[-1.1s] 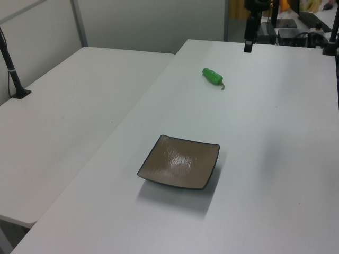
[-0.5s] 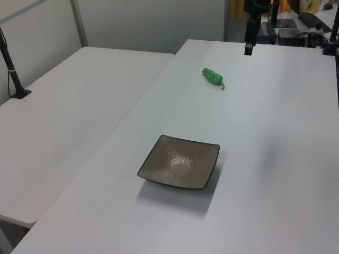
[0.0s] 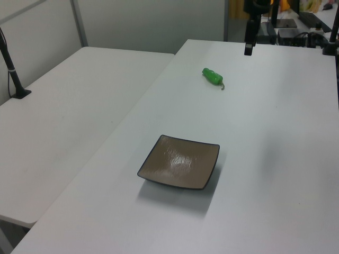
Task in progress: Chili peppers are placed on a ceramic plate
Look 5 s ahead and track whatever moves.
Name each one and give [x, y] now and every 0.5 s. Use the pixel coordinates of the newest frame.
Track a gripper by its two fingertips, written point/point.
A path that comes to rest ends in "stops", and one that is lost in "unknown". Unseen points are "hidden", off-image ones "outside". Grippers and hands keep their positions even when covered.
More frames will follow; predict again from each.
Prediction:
green chili pepper: [213, 77] [213, 77] [213, 77] [213, 77] [213, 77] [213, 77] [213, 77] [213, 77] [213, 77] [216, 72] [219, 65]
black two-finger robot gripper: [248, 55]/[253, 46] [246, 51]/[253, 42] [235, 46]/[245, 38] [229, 44]/[241, 36] [221, 50]/[234, 42] [214, 59]/[228, 51] [209, 72]/[223, 65] [209, 78]/[222, 71] [210, 79]/[217, 75] [213, 75]/[219, 71] [216, 68]/[222, 63]

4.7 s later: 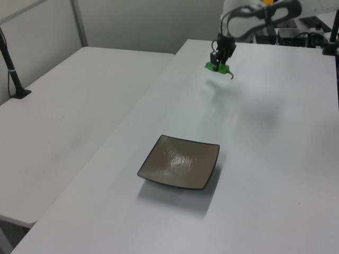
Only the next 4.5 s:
green chili pepper: [218, 68] [220, 63] [216, 73] [198, 102] [182, 128] [177, 145] [179, 153] [179, 157] stops
black two-finger robot gripper: [215, 70]/[221, 67] [218, 65]/[223, 61] [215, 75]/[220, 70] [198, 105]/[202, 99] [184, 132]/[187, 126] [179, 149]/[182, 143] [179, 155]/[184, 146] [182, 139]/[189, 127] [205, 103]/[212, 92] [234, 63]/[243, 54]

